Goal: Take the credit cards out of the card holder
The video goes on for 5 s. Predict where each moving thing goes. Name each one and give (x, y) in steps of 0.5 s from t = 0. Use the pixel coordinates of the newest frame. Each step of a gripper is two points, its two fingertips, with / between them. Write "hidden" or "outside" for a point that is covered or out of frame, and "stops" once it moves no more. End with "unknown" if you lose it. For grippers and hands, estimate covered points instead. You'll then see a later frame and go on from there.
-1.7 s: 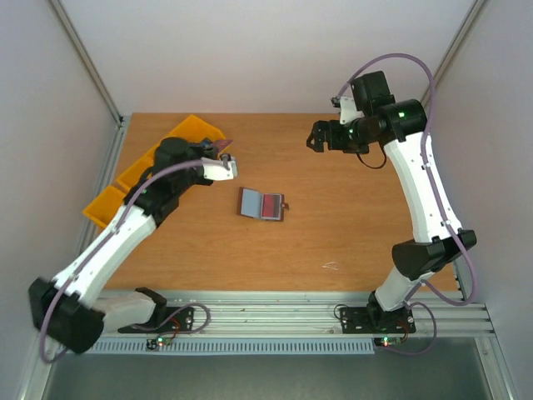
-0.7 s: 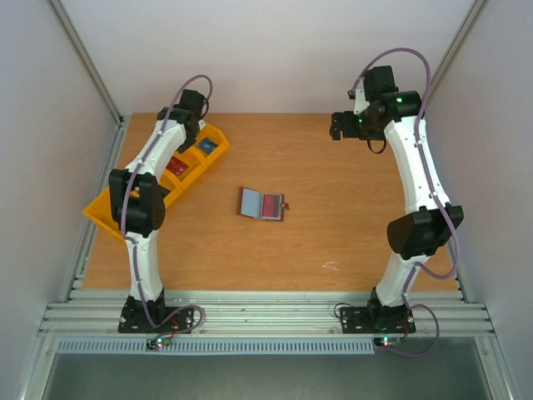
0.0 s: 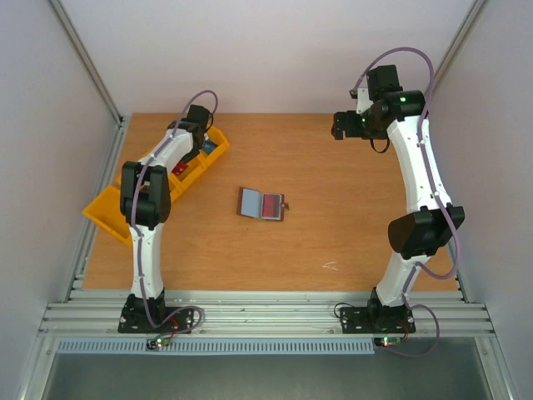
brown card holder with clear sleeves: (261, 205) (261, 205) (261, 205) (261, 205) (261, 205) (261, 204) (261, 195) (260, 170) (260, 153) stops
red card with black stripe: (271, 206) (271, 206) (271, 206) (271, 206) (270, 206) (269, 205) (269, 197) (271, 173) (272, 157) stops
robot's left gripper: (173, 149)/(173, 149) (174, 151)/(174, 151) (170, 150)/(180, 163) (176, 129)/(194, 144) (220, 192)/(245, 196) (236, 200)/(256, 200) (255, 204)/(255, 204) (253, 149)/(254, 150) (249, 156)/(249, 156) stops
robot's right gripper: (333, 134)/(361, 122) (332, 135)/(359, 123) (328, 138)/(355, 127) (297, 147)/(314, 139) (275, 200)/(290, 196) (270, 214)/(282, 214) (269, 211)/(279, 211) (292, 171)/(300, 159) (289, 139)/(290, 126) (289, 155)/(287, 137) (283, 159)/(283, 159)

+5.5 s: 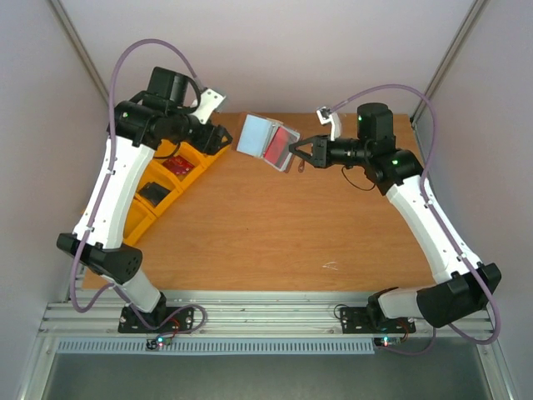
brown card holder with clear sleeves: (266, 143) (257, 157) (252, 159) (250, 154) (248, 149) (247, 145) (245, 142) (247, 143) (249, 145) stops
red card with black stripe: (279, 147) (268, 160) (264, 162) (262, 158) (261, 153) (259, 148) (257, 146) (258, 148) (257, 151) stops
robot's left gripper: (215, 128)/(231, 141) (253, 157)/(258, 165) (252, 158)/(256, 165) (255, 161)/(257, 164) (254, 151)/(257, 154) (253, 138)/(256, 139) (250, 137)/(250, 137) (252, 145)/(252, 145) (247, 144)/(247, 144) (250, 149)/(251, 150) (252, 150)/(252, 150)
robot's right gripper: (289, 147)/(290, 146) (279, 158)/(280, 158) (274, 163)/(274, 162) (273, 162)/(273, 161) (271, 150)/(271, 149) (267, 141)/(267, 140) (263, 139)/(264, 138) (263, 151)/(264, 148) (265, 152)/(265, 150) (265, 155)/(265, 154) (267, 157)/(267, 153)

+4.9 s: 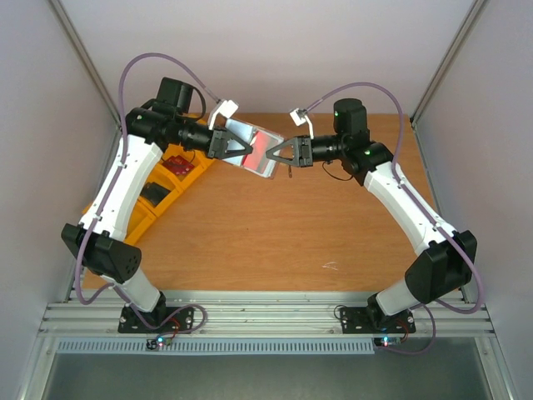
brown card holder with clear sleeves: (252, 148) (252, 146) (251, 147) (251, 148) (253, 148) (252, 147) (272, 169) (272, 207) (274, 217) stops
red card with black stripe: (260, 153) (257, 151) (257, 152) (257, 152) (253, 148) (254, 148) (216, 148) (207, 152) (221, 157) (245, 182) (253, 168)
robot's left gripper: (253, 150)/(253, 150) (249, 148)/(249, 148) (247, 146)/(247, 147) (246, 146)/(246, 146) (245, 146)/(246, 147) (248, 147)/(248, 147) (212, 148)/(212, 148) (204, 153)/(204, 153) (223, 158)/(223, 158) (245, 184)/(245, 184) (241, 172)/(246, 183)
robot's right gripper: (266, 156)/(267, 153) (268, 158)/(268, 157) (268, 159)/(268, 158) (269, 159)/(269, 158) (269, 158)/(269, 157) (272, 156)/(272, 155) (287, 171)/(288, 171) (282, 208)/(287, 208) (287, 171)/(297, 162) (257, 176)/(256, 165) (259, 169)/(259, 169)

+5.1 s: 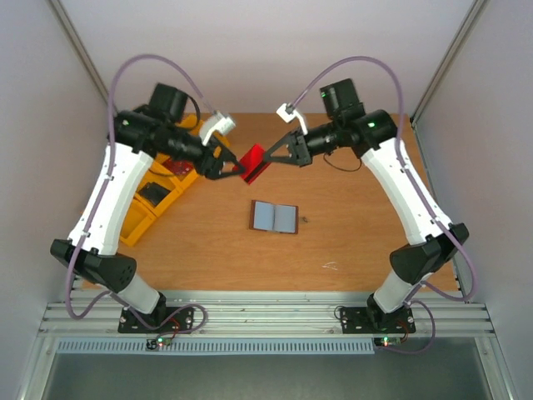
red card with black stripe: (254, 163) (270, 102) (263, 87) (252, 92) (208, 108) (187, 151) (182, 164) (182, 165) (180, 165) stops
robot's left gripper: (236, 157)/(244, 170) (219, 111)/(228, 131) (241, 85)/(240, 92) (242, 89)/(242, 89) (205, 107)/(205, 107) (178, 137)/(178, 137) (175, 145)/(175, 145) (178, 154)/(178, 154) (176, 153)/(181, 159) (175, 149)/(186, 166) (175, 133)/(193, 151)
robot's right gripper: (263, 156)/(263, 156) (289, 101)/(289, 101) (277, 93)/(277, 93) (274, 100)/(278, 87) (283, 108)/(314, 76) (291, 113)/(321, 82) (294, 114)/(323, 84) (291, 112)/(320, 82) (289, 116)/(315, 85) (288, 117)/(315, 84) (296, 118)/(326, 88)

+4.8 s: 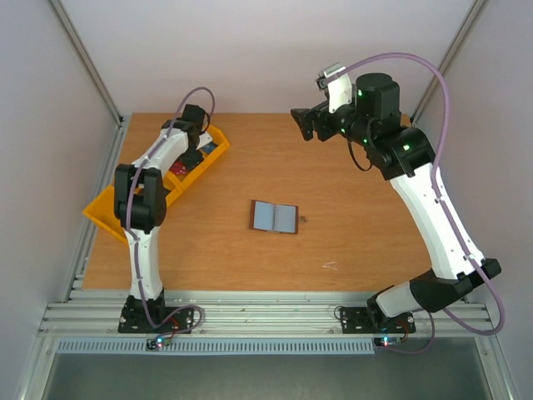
brown card holder with clear sleeves: (274, 217) (274, 217) (274, 217) (274, 217) (271, 219) (267, 192) (264, 169) (258, 160) (249, 153) stops
robot's left gripper: (175, 145)/(189, 164) (185, 126)/(210, 144) (214, 193)/(236, 192) (241, 214)/(260, 208) (265, 220)/(268, 220) (264, 196)/(264, 197) (254, 163)/(255, 163) (252, 164)/(252, 164) (237, 153)/(237, 154) stops
robot's right gripper: (293, 115)/(321, 84) (288, 138)/(313, 117) (288, 192)/(307, 183) (286, 212)/(297, 209) (277, 219)/(284, 217) (279, 186)/(285, 184) (296, 166)/(303, 153) (280, 175)/(284, 162) (283, 180)/(286, 159) (278, 162)/(282, 148) (270, 167)/(273, 149)

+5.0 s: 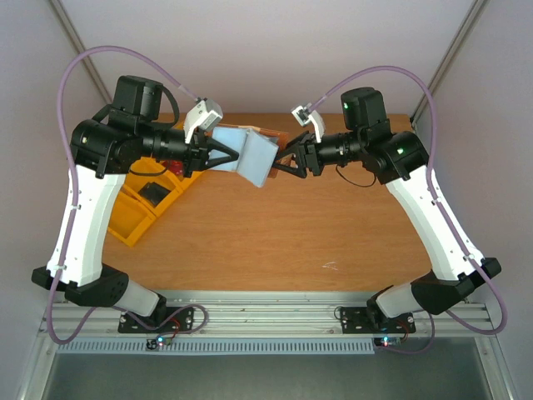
brown card holder with clear sleeves: (247, 152) (247, 152) (246, 152) (243, 151) (240, 150) (235, 151) (233, 152) (235, 154) (237, 153) (239, 151) (240, 149)
robot's left gripper: (238, 155)/(238, 155) (238, 155)/(238, 155) (236, 152)/(236, 152) (235, 151)/(235, 151) (233, 152)/(234, 153) (231, 150)/(240, 168) (234, 150)/(241, 172) (234, 156)/(234, 156) stops
robot's right gripper: (270, 167)/(273, 149) (259, 168)/(263, 146) (258, 173)/(263, 148) (258, 177)/(259, 161) (259, 168)/(259, 167) (246, 167)/(247, 166) (243, 168)/(243, 167) (249, 169)/(249, 168) (258, 167)/(259, 156) (261, 173)/(263, 161) (263, 179)/(264, 166)

